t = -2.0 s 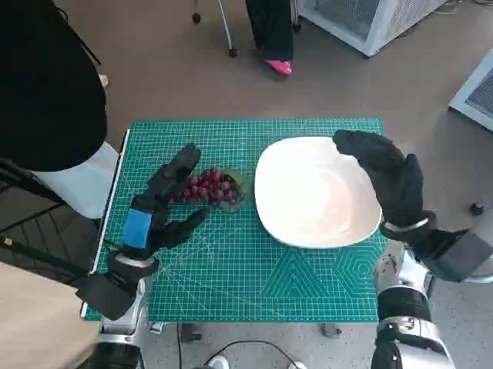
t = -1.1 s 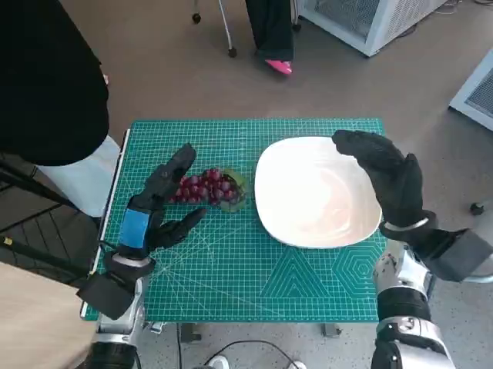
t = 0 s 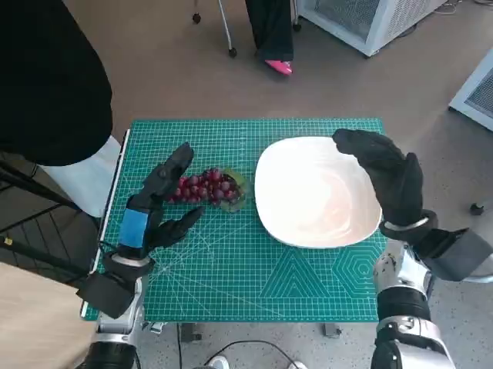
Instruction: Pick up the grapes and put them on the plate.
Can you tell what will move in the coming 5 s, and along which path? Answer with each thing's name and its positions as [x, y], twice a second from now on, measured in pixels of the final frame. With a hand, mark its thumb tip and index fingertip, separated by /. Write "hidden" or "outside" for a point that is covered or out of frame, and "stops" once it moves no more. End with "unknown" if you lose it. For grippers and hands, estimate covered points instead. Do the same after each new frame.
left black-gloved robot hand: [202, 208]/[191, 151] [201, 207]/[190, 149] [209, 204]/[193, 141] [211, 200]/[201, 140] [213, 195]/[208, 139] [215, 192]/[214, 139] [217, 193]/[216, 145] [217, 195]/[217, 151] [218, 197]/[223, 158] [219, 198]/[227, 163] [219, 200]/[231, 167]

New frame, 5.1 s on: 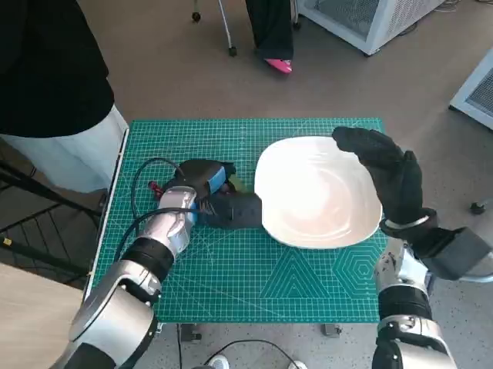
bunch of red grapes: [202, 190] [198, 192] [196, 194] [195, 194] [194, 187] [194, 170] [195, 158] [196, 158] [233, 155] [286, 163] [311, 171]
left black-gloved robot hand: [220, 200]/[232, 168] [217, 200]/[228, 168] [216, 199]/[226, 168] [214, 199]/[225, 167] [212, 191]/[221, 160] [212, 175]/[218, 141] [214, 163]/[219, 124] [215, 164]/[220, 124] [253, 161]/[257, 120] [300, 169]/[310, 127] [323, 176]/[338, 136]
right black-gloved robot hand: [410, 153]/[335, 134] [411, 153]/[336, 134] [411, 153]/[336, 134] [411, 152]/[337, 133] [411, 152]/[337, 133] [411, 152]/[337, 133] [412, 151]/[337, 132] [411, 151]/[336, 132] [416, 151]/[339, 130] [427, 156]/[348, 131] [441, 160]/[360, 131]

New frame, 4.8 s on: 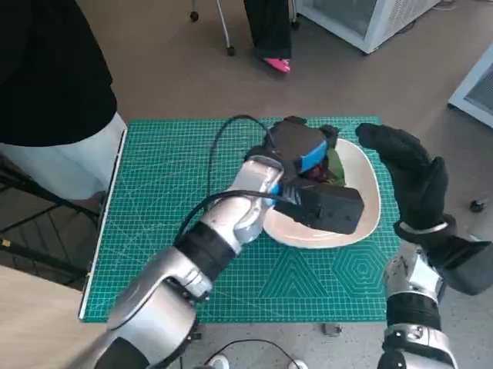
bunch of red grapes: [309, 168] [315, 175] [305, 178] stops
left black-gloved robot hand: [321, 174]/[335, 131] [327, 180]/[344, 143] [325, 190]/[341, 153] [324, 192]/[340, 154] [314, 187]/[335, 145] [286, 171]/[295, 122] [243, 174]/[246, 125] [200, 177]/[196, 127] [181, 182]/[172, 128] [185, 184]/[167, 130] [190, 183]/[167, 131]
right black-gloved robot hand: [439, 159]/[359, 131] [443, 161]/[362, 129] [442, 160]/[361, 129] [438, 160]/[358, 130] [433, 161]/[355, 131] [427, 158]/[350, 131] [420, 156]/[345, 130] [413, 155]/[339, 129] [409, 153]/[335, 129] [407, 152]/[334, 128] [405, 151]/[333, 128]

